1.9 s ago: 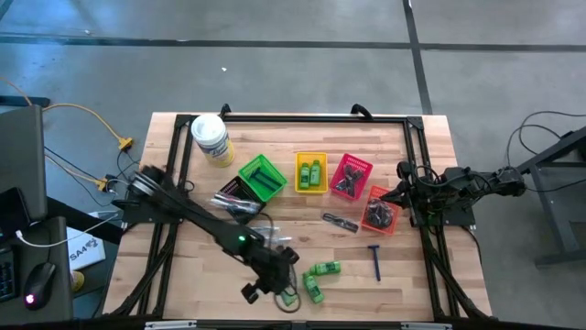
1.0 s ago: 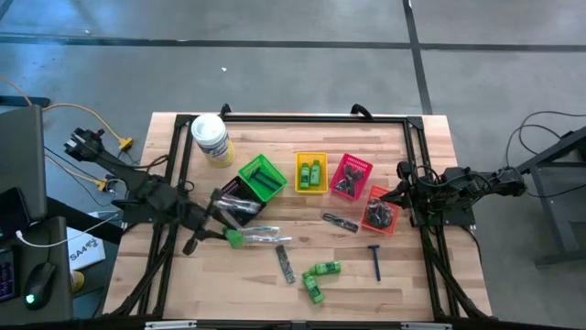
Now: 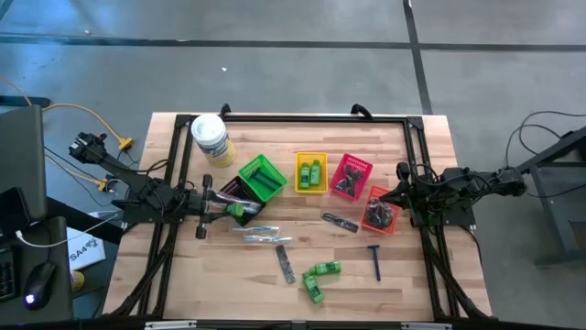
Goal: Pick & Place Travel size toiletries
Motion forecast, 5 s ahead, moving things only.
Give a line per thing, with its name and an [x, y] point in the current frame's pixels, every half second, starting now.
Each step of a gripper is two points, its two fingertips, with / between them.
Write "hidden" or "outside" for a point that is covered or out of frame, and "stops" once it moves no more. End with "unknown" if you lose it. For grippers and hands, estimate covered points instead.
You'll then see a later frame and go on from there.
small green bottle: [234, 210] [234, 168] [265, 142] [291, 139] [307, 144] [309, 169] hidden hidden hidden hidden hidden
robot's left gripper: [235, 204]/[234, 212] [233, 164]/[236, 172] [264, 137]/[267, 144] [285, 133]/[287, 140] [307, 135]/[307, 142] [317, 162]/[312, 166] [318, 173]/[313, 176] [315, 172]/[310, 174] [311, 173]/[306, 175] stops

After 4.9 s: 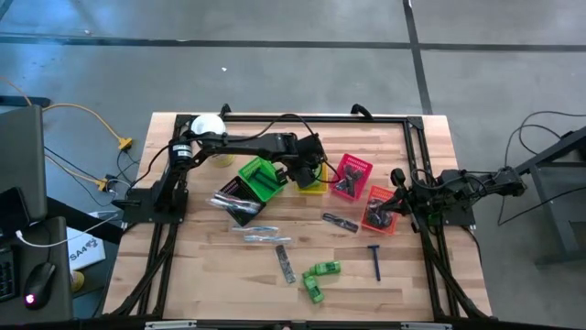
robot's left gripper: [313, 171]/[305, 175] [310, 170]/[301, 175] [311, 156]/[298, 163] [268, 164]/[263, 178] [232, 181]/[232, 183] [227, 187]/[227, 187] [225, 189]/[225, 189] [229, 203]/[229, 203] stops
robot's right gripper: [380, 208]/[380, 208] [380, 208]/[380, 208] [380, 208]/[380, 208] [380, 207]/[380, 207] [381, 206]/[381, 206] [380, 202]/[380, 202] [376, 204]/[376, 204] [375, 197]/[375, 197] stops

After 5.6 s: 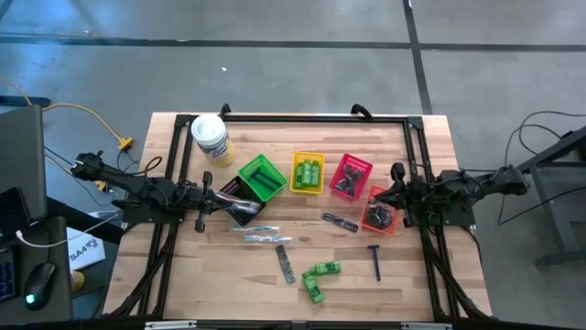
blue disposable razor: [375, 261] [375, 261] [375, 261] [375, 261] hidden hidden hidden hidden hidden [349, 254] [328, 244]
robot's right gripper: [376, 197]/[376, 197] [358, 199]/[358, 199] [360, 226]/[360, 226] [375, 248]/[375, 248] [382, 266]/[382, 266] [377, 269]/[384, 262] [371, 266]/[379, 257] [376, 264]/[380, 259] [373, 265]/[374, 264] [349, 261]/[349, 259] [324, 250]/[324, 248]

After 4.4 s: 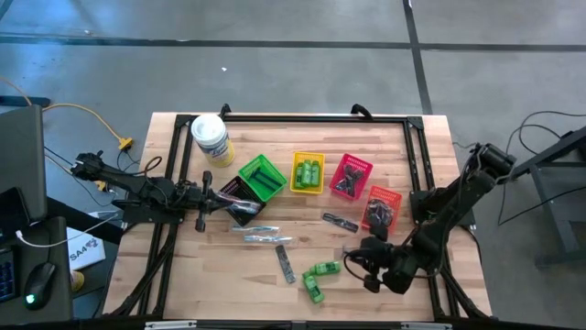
blue disposable razor: [353, 255] [330, 249] [320, 225] [353, 196] [371, 188] [368, 186] [366, 185] [366, 185] [361, 182] [316, 177] [279, 172]
robot's right gripper: [351, 259]/[351, 257] [328, 253]/[328, 251] [317, 227]/[317, 226] [346, 200]/[346, 198] [363, 191]/[362, 190] [360, 187]/[360, 185] [359, 188]/[359, 187] [359, 188]/[359, 187] [355, 184]/[354, 183] [319, 183]/[319, 181] [274, 174]/[274, 173]

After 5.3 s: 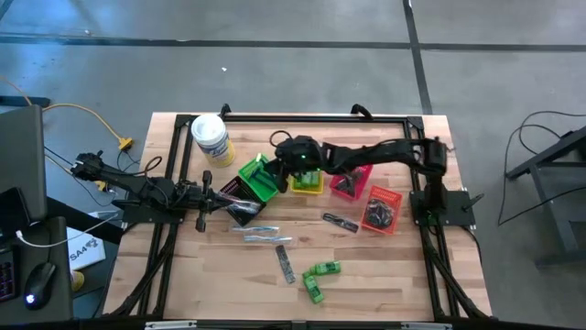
robot's right gripper: [264, 169]/[264, 168] [259, 174]/[259, 173] [261, 176]/[261, 175] [262, 179]/[263, 175] [259, 180]/[260, 176] [274, 185]/[274, 185] [342, 174]/[342, 174] [383, 182]/[383, 182] [380, 194]/[380, 194] [375, 195]/[375, 195] [374, 196]/[374, 195]

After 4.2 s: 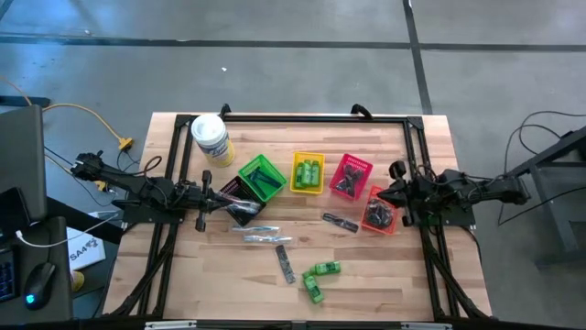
robot's left gripper: [232, 202]/[232, 202] [232, 202]/[232, 202] [232, 203]/[232, 203] [233, 207]/[233, 207] [261, 224]/[261, 224] [270, 241]/[269, 250] [269, 237]/[266, 250] [271, 230]/[269, 243] [269, 231]/[267, 244] [270, 239]/[268, 245] [270, 239]/[270, 240]

